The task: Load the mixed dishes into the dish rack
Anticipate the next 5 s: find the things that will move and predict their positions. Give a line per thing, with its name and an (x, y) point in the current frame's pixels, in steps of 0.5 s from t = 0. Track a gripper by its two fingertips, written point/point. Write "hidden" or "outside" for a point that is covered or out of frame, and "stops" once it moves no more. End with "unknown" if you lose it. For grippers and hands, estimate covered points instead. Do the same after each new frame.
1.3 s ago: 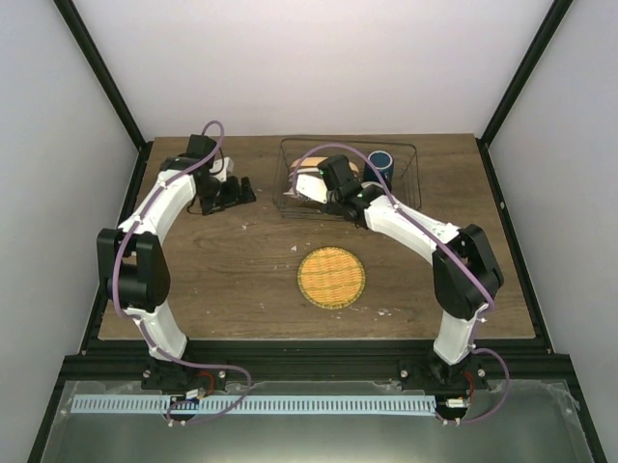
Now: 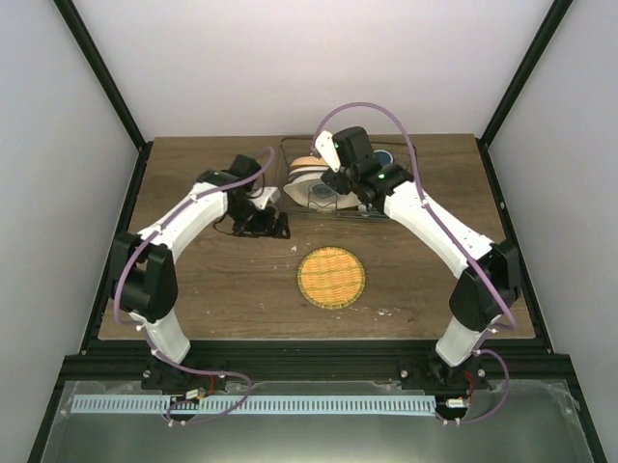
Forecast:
round yellow woven plate: (331, 278) (331, 278) (332, 278) (326, 260) (317, 231) (312, 207) (317, 206) (320, 201) (323, 196) (323, 197) (323, 202)
robot's left gripper: (258, 236)/(288, 237) (272, 253)/(301, 259) (295, 269)/(319, 277) (322, 273)/(322, 273) (302, 252)/(303, 252) (283, 207)/(284, 207) (281, 212)/(281, 212) (261, 218)/(288, 216) (197, 202)/(230, 193) (193, 199)/(226, 189) (193, 197)/(227, 188)
robot's right gripper: (333, 171)/(353, 148) (357, 192)/(386, 186) (371, 191)/(401, 188) (373, 195)/(403, 192) (358, 195)/(392, 193) (328, 210)/(352, 204) (331, 210)/(332, 209) (326, 197)/(327, 196) (346, 186)/(348, 185) (338, 182)/(339, 180) (338, 195)/(338, 194)

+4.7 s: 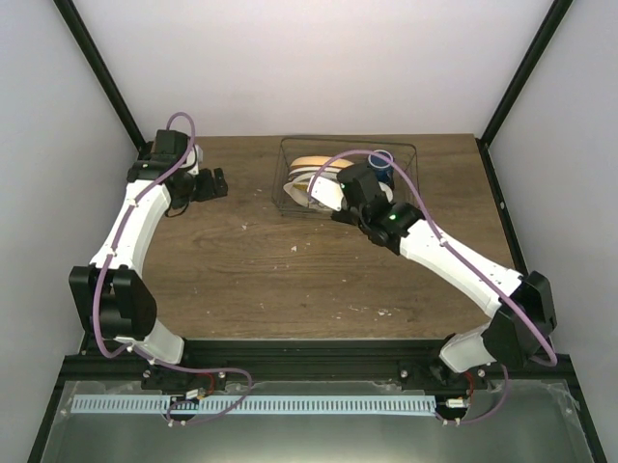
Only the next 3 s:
robot's left gripper: (193, 196)/(227, 187) (193, 197)/(226, 187) (193, 197)/(226, 188) (195, 200)/(228, 191) (197, 200)/(229, 190) (199, 192)/(230, 181) (195, 167)/(224, 153)
robot's right gripper: (338, 187)/(338, 186) (337, 194)/(338, 193) (332, 195)/(332, 194) (328, 205)/(329, 201) (324, 216)/(329, 197) (322, 184)/(344, 151) (427, 126)/(464, 128)

